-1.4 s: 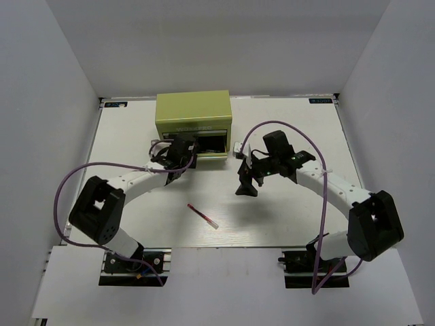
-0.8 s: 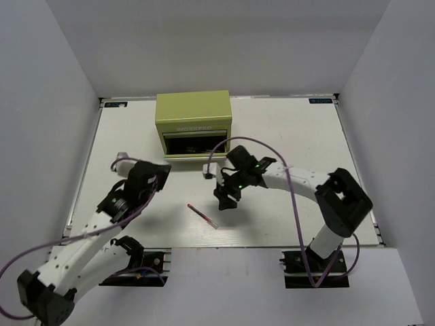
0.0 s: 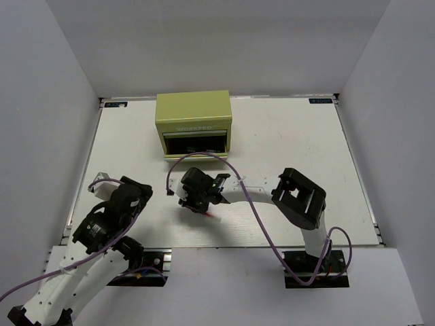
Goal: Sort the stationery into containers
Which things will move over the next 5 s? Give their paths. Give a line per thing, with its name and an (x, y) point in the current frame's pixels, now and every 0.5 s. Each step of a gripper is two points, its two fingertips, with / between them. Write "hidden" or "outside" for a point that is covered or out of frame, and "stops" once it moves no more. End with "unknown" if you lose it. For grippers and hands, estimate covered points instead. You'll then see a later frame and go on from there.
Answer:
red pen: (204, 212) (215, 194) hidden hidden hidden hidden hidden hidden hidden hidden hidden
robot's left gripper: (138, 200)/(149, 186) (143, 200)/(153, 186) (150, 198)/(160, 185) (152, 197)/(162, 184) (156, 194)/(166, 183) (156, 194)/(166, 183) (155, 195)/(166, 184) (155, 195)/(166, 184) (155, 194)/(167, 182) (166, 179)/(184, 171) (171, 165)/(190, 160)
robot's right gripper: (194, 210)/(195, 207) (209, 197)/(209, 197) (192, 141)/(192, 141) (194, 147)/(194, 138) (196, 152)/(196, 152) (199, 166)/(199, 166) (201, 154)/(201, 154) (202, 145)/(202, 145) (203, 153)/(203, 152) (222, 143)/(233, 125) (246, 141)/(262, 126)

